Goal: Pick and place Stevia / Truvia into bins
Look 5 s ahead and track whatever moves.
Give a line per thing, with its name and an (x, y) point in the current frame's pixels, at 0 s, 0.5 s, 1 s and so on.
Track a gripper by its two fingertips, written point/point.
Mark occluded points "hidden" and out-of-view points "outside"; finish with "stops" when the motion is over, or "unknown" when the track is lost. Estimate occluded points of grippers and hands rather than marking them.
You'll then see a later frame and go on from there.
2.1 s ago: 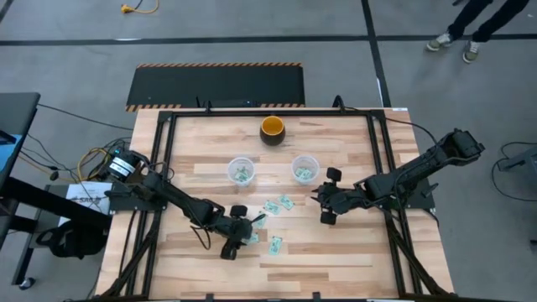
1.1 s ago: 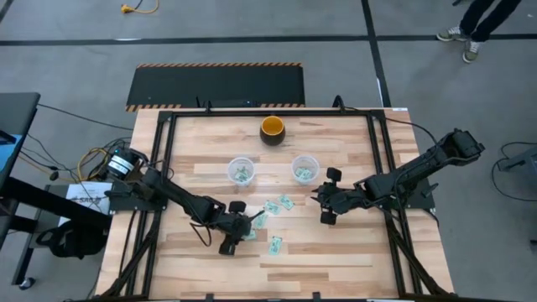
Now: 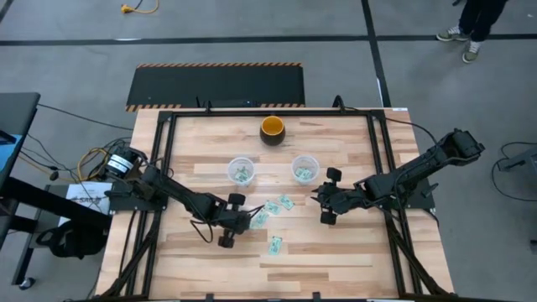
robot's left gripper: (243, 224)/(243, 224) (244, 204)/(244, 204) (243, 174)/(243, 174) (239, 167)/(239, 168) (240, 163)/(240, 168) (241, 168)/(242, 174) (236, 175)/(237, 182) (246, 200)/(245, 206) (256, 214)/(255, 220) (261, 213)/(259, 219) (262, 211)/(259, 222)

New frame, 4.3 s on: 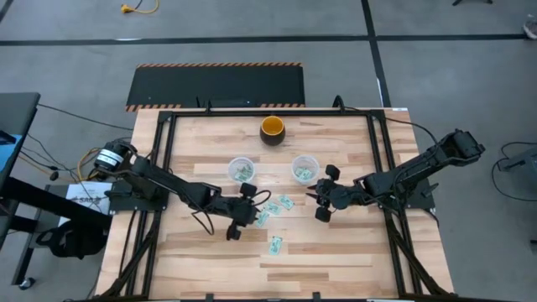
robot's right gripper: (307, 193)/(308, 189) (307, 193)/(308, 189) (307, 193)/(308, 189) (308, 193)/(309, 189) (310, 193)/(311, 189) (307, 200)/(307, 194) (310, 220)/(308, 215) (310, 220)/(308, 215) (302, 220)/(300, 214) (309, 218)/(308, 213) (314, 210)/(314, 205)

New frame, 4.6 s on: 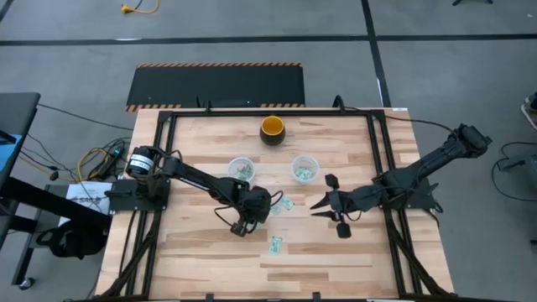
robot's left gripper: (259, 221)/(259, 221) (257, 221)/(257, 221) (259, 219)/(254, 230) (258, 216)/(252, 229) (258, 216)/(252, 228) (259, 219)/(252, 231) (259, 220)/(253, 232) (257, 222)/(252, 230) (254, 225)/(253, 227) (251, 222)/(251, 222) (245, 189)/(244, 189)

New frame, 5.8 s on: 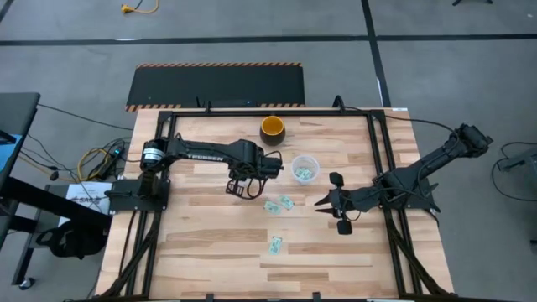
robot's left gripper: (238, 169)/(237, 171) (239, 174)/(236, 182) (251, 165)/(249, 175) (256, 199)/(254, 209) (270, 213)/(267, 222) (272, 226)/(269, 235) (273, 235)/(270, 245) (277, 236)/(272, 249) (278, 239)/(273, 253) stops
robot's right gripper: (316, 210)/(315, 205) (316, 210)/(315, 205) (316, 210)/(315, 205) (316, 210)/(315, 205) (316, 210)/(316, 205) (318, 209)/(317, 205) (320, 210)/(320, 205) (324, 228)/(322, 223) stops

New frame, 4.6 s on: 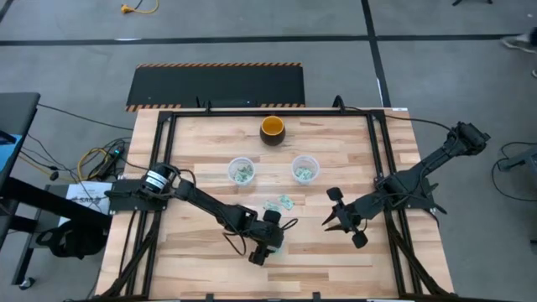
green sweetener packet: (275, 246) hidden hidden hidden hidden hidden hidden hidden hidden (243, 174) (243, 174)
robot's left gripper: (279, 240)/(274, 253) (278, 240)/(275, 251) (277, 243)/(276, 247) (272, 230)/(271, 231) (251, 195)/(251, 196) (241, 171)/(241, 172) (243, 171)/(243, 172) (241, 165)/(241, 172) (242, 153)/(244, 163) (231, 174)/(233, 184) (222, 183)/(221, 193)
robot's right gripper: (325, 230)/(323, 225) (325, 230)/(323, 226) (325, 230)/(323, 226) (325, 230)/(323, 226) (325, 230)/(323, 226) (325, 230)/(323, 226) (327, 229)/(324, 225) (327, 229)/(324, 225) (322, 223)/(320, 218) (297, 220)/(297, 215) (288, 206)/(289, 202)

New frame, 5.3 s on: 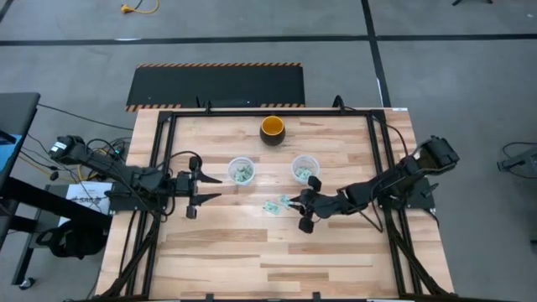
robot's right gripper: (289, 205)/(290, 201) (283, 199)/(285, 195) (279, 202)/(281, 199) (281, 206)/(286, 197) (286, 206)/(291, 197) (288, 206)/(290, 202) (288, 209)/(288, 208) (295, 180)/(295, 179) (300, 163)/(300, 162) (304, 167)/(305, 164) (303, 169)/(305, 161)

